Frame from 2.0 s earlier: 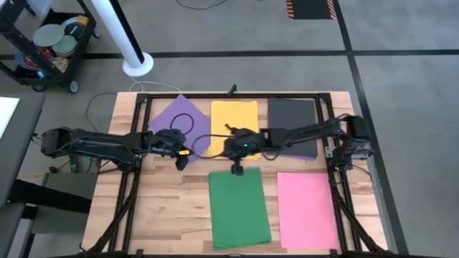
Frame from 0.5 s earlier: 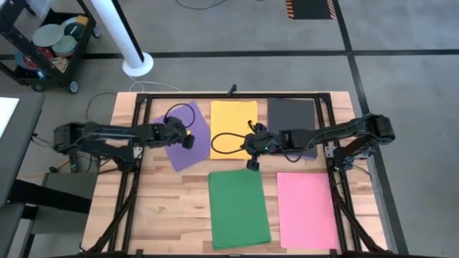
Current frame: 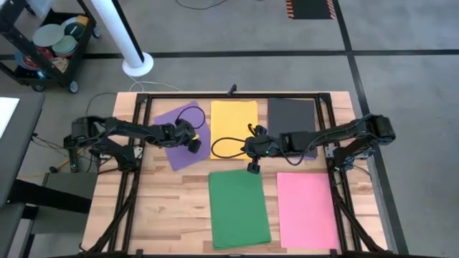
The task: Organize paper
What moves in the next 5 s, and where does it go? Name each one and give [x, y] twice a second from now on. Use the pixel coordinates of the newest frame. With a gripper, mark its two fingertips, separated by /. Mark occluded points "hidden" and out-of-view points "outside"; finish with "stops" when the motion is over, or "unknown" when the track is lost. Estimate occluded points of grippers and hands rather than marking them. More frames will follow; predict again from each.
purple paper sheet: [183, 135] [178, 137] [175, 135] stops
robot's left gripper: [189, 137]/[189, 137] [179, 141]/[179, 141] [178, 136]/[178, 136] [188, 141]/[188, 141] [185, 140]/[185, 140] [188, 138]/[188, 138] [194, 135]/[194, 135] stops
robot's right gripper: [241, 150]/[241, 150] [241, 151]/[241, 151] [241, 151]/[241, 151] [241, 151]/[241, 151] [242, 152]/[242, 152] [242, 153]/[242, 153] [265, 160]/[265, 160] [269, 153]/[270, 151] stops

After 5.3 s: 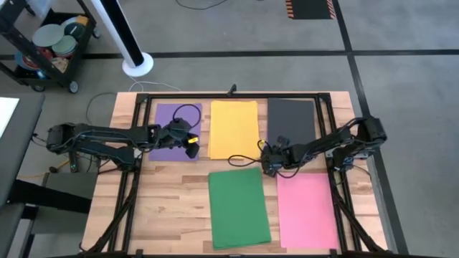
black paper sheet: [292, 128] [288, 130] [283, 132] [272, 138] [263, 143] [260, 145] [257, 146] [250, 148] [233, 155] [208, 173] [186, 192]
robot's left gripper: [198, 136]/[198, 136] [197, 136]/[197, 136] [198, 135]/[198, 135] [209, 138]/[209, 138] [233, 147]/[232, 152] [245, 151]/[244, 156] [246, 154]/[245, 158] [244, 159]/[244, 159] [225, 172]/[225, 172] [189, 195]/[189, 195] [168, 217]/[168, 217]
robot's right gripper: [268, 154]/[269, 152] [268, 154]/[268, 154] [263, 154]/[263, 154] [257, 158]/[257, 158] [253, 164]/[253, 164] [252, 164]/[252, 164] stops

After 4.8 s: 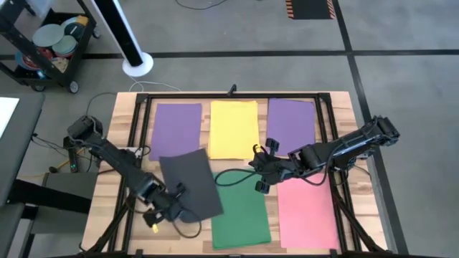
black paper sheet: [191, 187] [179, 199] [173, 201] [173, 200] [174, 201] [174, 201] [174, 201] [174, 201] [172, 203] stops
robot's left gripper: [177, 210]/[177, 210] [158, 222]/[158, 222] [148, 229]/[148, 229] [149, 225]/[148, 225] [145, 227]/[139, 231] [179, 210]/[179, 210] [190, 202]/[190, 202] [187, 202]/[187, 202] [185, 207]/[185, 207] [187, 211]/[187, 211] [203, 199]/[203, 199]
robot's right gripper: [249, 164]/[249, 164] [249, 164]/[249, 164] [250, 167]/[250, 167] [250, 168]/[250, 168] [250, 168]/[250, 168] [251, 167]/[251, 167] [252, 166]/[252, 166] [252, 166]/[252, 166] [252, 166]/[252, 166] [253, 169]/[253, 169] [264, 167]/[264, 167]

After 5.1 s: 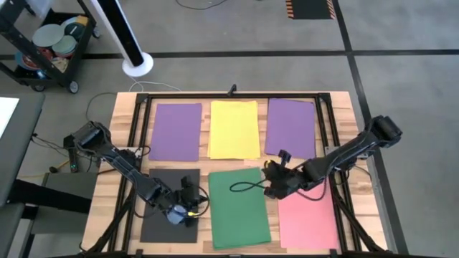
purple paper sheet: [290, 128] [290, 128] [290, 128] [290, 129] [288, 130] [281, 136] [275, 140] [272, 141] [270, 142] [269, 143] [267, 145]
robot's left gripper: [208, 200]/[208, 200] [215, 175]/[215, 175] [217, 151]/[217, 151] [217, 148]/[217, 148] [218, 150]/[218, 150] [227, 144]/[228, 146] [238, 143]/[237, 149] [250, 150]/[249, 155] [252, 153]/[251, 158] stops
robot's right gripper: [261, 171]/[261, 171] [268, 160]/[268, 160] [263, 155]/[265, 151] [263, 152]/[265, 148] [263, 151]/[263, 151] [259, 151]/[259, 151] [257, 153]/[257, 153] [255, 154]/[255, 154] [255, 154]/[255, 154] [252, 156]/[252, 156] [251, 157]/[251, 157]

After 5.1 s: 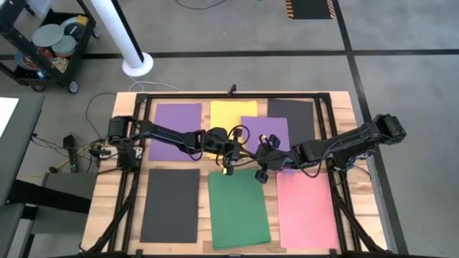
purple paper sheet: [267, 145] [274, 148] [257, 143] [233, 134] [210, 127] [197, 127] [186, 138] [176, 149] [174, 147] stops
robot's left gripper: [252, 156]/[252, 157] [255, 159]/[255, 159] [236, 149]/[236, 149] [215, 142]/[215, 142] [197, 136]/[197, 136] [179, 141]/[179, 141] [178, 158]/[178, 158] [159, 157]/[159, 157] [164, 154]/[164, 154] [159, 150]/[159, 150] [160, 144]/[160, 144]

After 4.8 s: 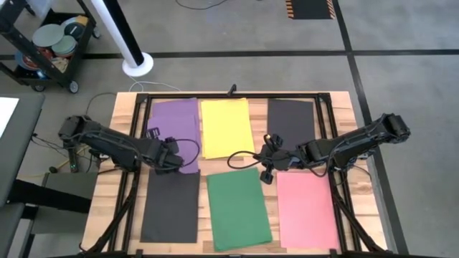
robot's left gripper: [161, 146]/[161, 146] [160, 142]/[160, 142] [164, 146]/[165, 151] [161, 148]/[164, 153] [163, 156]/[166, 162] [165, 163]/[167, 167] [165, 152]/[169, 160] [162, 149]/[166, 157] [165, 149]/[168, 157] stops

